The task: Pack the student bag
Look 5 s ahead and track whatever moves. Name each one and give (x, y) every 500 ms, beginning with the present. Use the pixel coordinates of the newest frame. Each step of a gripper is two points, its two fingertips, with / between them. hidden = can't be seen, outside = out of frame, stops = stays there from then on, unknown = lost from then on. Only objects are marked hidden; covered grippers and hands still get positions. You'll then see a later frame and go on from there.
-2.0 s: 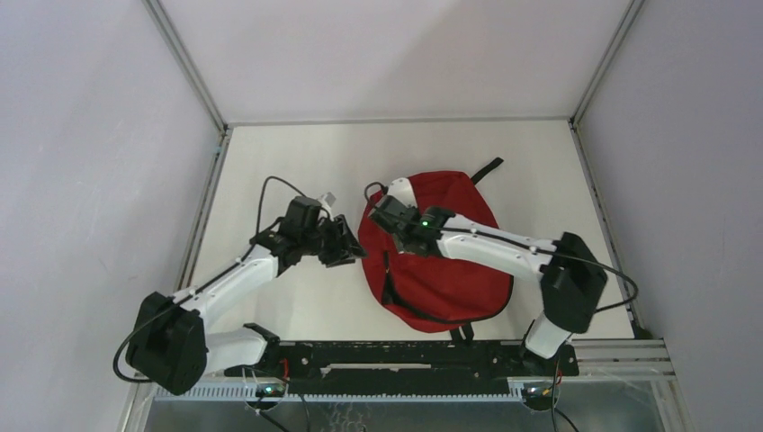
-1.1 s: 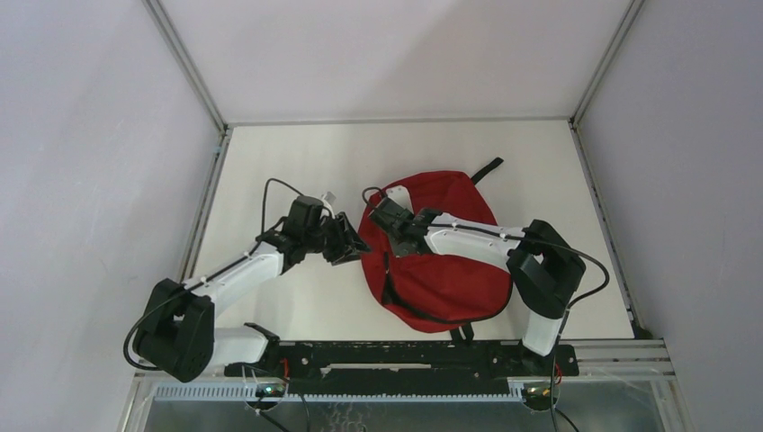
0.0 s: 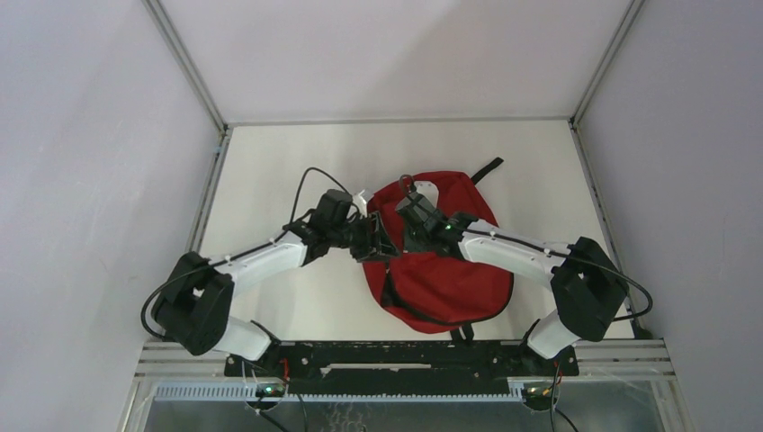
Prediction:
robot's left gripper: (389, 258)/(400, 255) (397, 257)/(404, 256) (404, 254)/(404, 254) (404, 253)/(404, 253) (403, 254)/(403, 254) (400, 259)/(400, 259) (400, 261)/(400, 261) (401, 261)/(401, 261) (402, 260)/(402, 260) (401, 259)/(401, 259) (391, 255)/(391, 255)
robot's right gripper: (407, 242)/(407, 242) (406, 240)/(406, 240) (406, 240)/(406, 240) (405, 238)/(409, 238) (409, 236)/(409, 236) (415, 229)/(415, 229) (401, 243)/(407, 243) (405, 242)/(405, 242) (413, 236)/(413, 236) (436, 232)/(436, 232) (486, 222)/(486, 222)

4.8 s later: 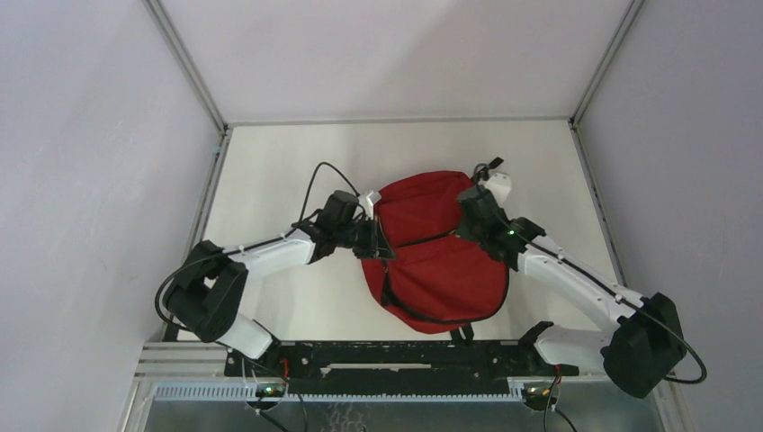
red backpack: (436, 252) (436, 252) (437, 250) (438, 245) (432, 240) (430, 235) stops
robot's left gripper: (394, 256)/(394, 256) (392, 253)/(392, 253) (413, 250)/(413, 250) (396, 216)/(396, 216) (386, 226)/(386, 226) (360, 240)/(375, 236) (370, 258)/(383, 254) (386, 255)/(392, 252) (394, 249)/(394, 249) (411, 278)/(411, 278) (409, 277)/(421, 283)
robot's right gripper: (465, 224)/(465, 224) (494, 221)/(494, 221) (486, 216)/(504, 225) (482, 270)/(496, 284) (475, 263)/(476, 264) (468, 207)/(488, 218) (432, 242)/(454, 243) (447, 236)/(469, 239) (452, 238)/(473, 241) (446, 242)/(467, 245) (437, 250)/(457, 253)

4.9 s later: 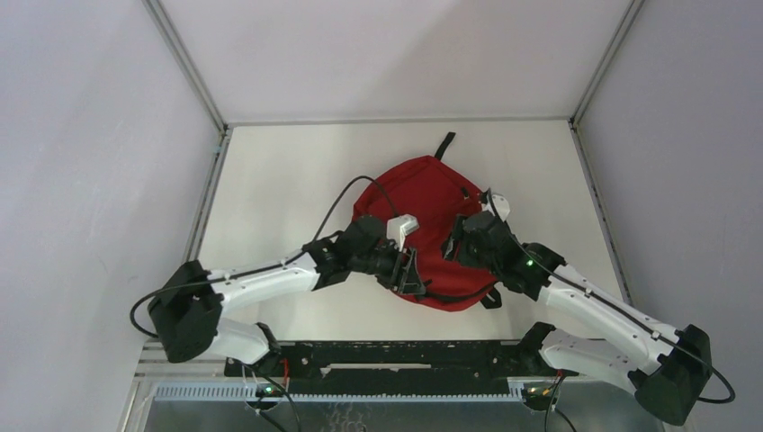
robot's left gripper: (413, 282)/(424, 289) (385, 276)/(400, 276) (389, 280)/(406, 277) (391, 282)/(408, 279) (400, 272)/(416, 269) (406, 267)/(409, 266) (396, 257)/(396, 257) (370, 247)/(370, 247) (386, 252)/(398, 256) (372, 270)/(394, 273) (377, 274)/(390, 275)
robot's right gripper: (442, 247)/(463, 251) (427, 273)/(443, 275) (427, 284)/(438, 288) (426, 279)/(426, 279) (427, 270)/(427, 270) (425, 277)/(425, 277) (451, 289)/(451, 289) (475, 282)/(475, 282) (458, 263)/(458, 263) (463, 274)/(481, 283) (478, 279)/(479, 280)

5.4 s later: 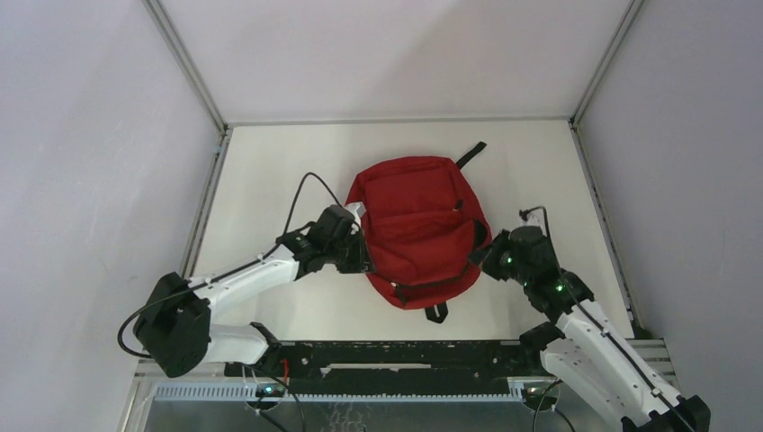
robot's right gripper: (470, 256)/(470, 256) (444, 208)/(444, 208) (442, 202)/(460, 208) (476, 262)/(487, 268) (478, 271)/(486, 277) (463, 258)/(472, 265) (485, 255)/(498, 266) (480, 269)/(495, 278) (443, 241)/(459, 246) (463, 236)/(482, 244) (481, 272)/(496, 281)

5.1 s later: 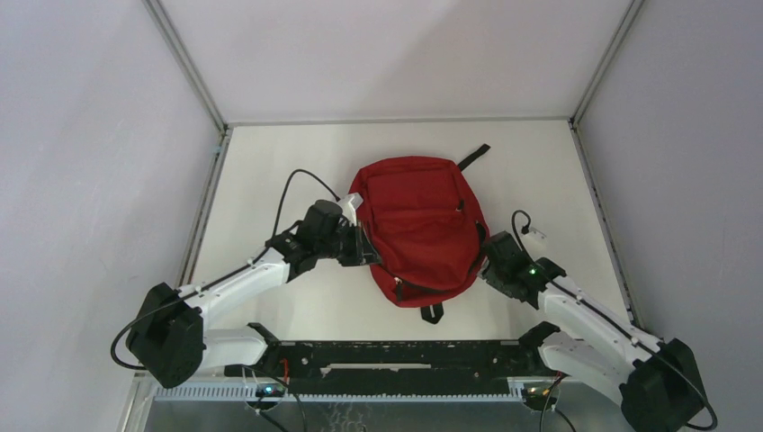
robot's left gripper: (380, 259)/(380, 259) (380, 259)/(380, 259) (380, 260)/(380, 260) (380, 260)/(380, 260) (381, 260)/(381, 260) (381, 261)/(381, 261) (381, 260)/(381, 260) (382, 262)/(382, 262) (382, 264)/(382, 264) (372, 244)/(372, 244) (383, 236)/(383, 236)
robot's right gripper: (485, 272)/(500, 281) (460, 253)/(477, 260) (452, 247)/(468, 253) (480, 241)/(497, 253) (482, 264)/(499, 277) (458, 251)/(476, 261) (455, 238)/(470, 246) (475, 243)/(475, 243) (483, 249)/(483, 249) (474, 266)/(474, 266) (443, 294)/(457, 293)

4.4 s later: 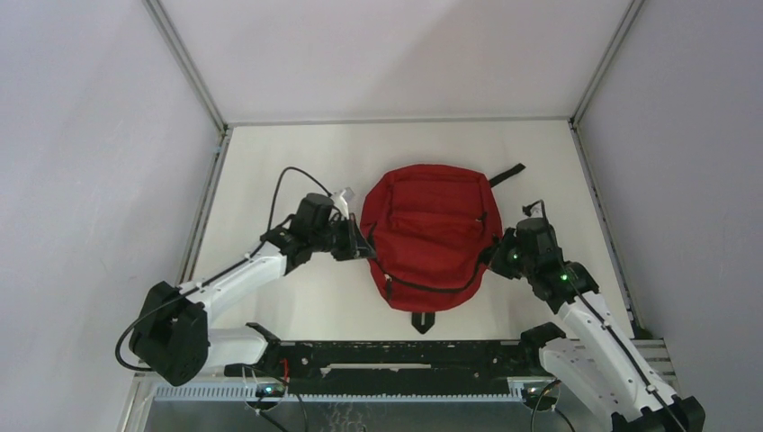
robot's left gripper: (374, 253)/(374, 253) (382, 236)/(382, 236) (384, 235)/(384, 235) (384, 235)/(384, 235) (385, 236)/(385, 236) (385, 239)/(385, 239) (386, 242)/(386, 242) (387, 241)/(387, 241) (387, 244)/(387, 244) (386, 262)/(386, 262) (386, 262)/(386, 262)
robot's right gripper: (483, 259)/(483, 259) (449, 291)/(461, 291) (408, 300)/(425, 297) (416, 268)/(420, 268) (422, 229)/(422, 229) (407, 236)/(427, 229) (437, 271)/(458, 267) (428, 282)/(446, 278) (409, 274)/(423, 274) (413, 269)/(426, 271) (389, 272)/(405, 264)

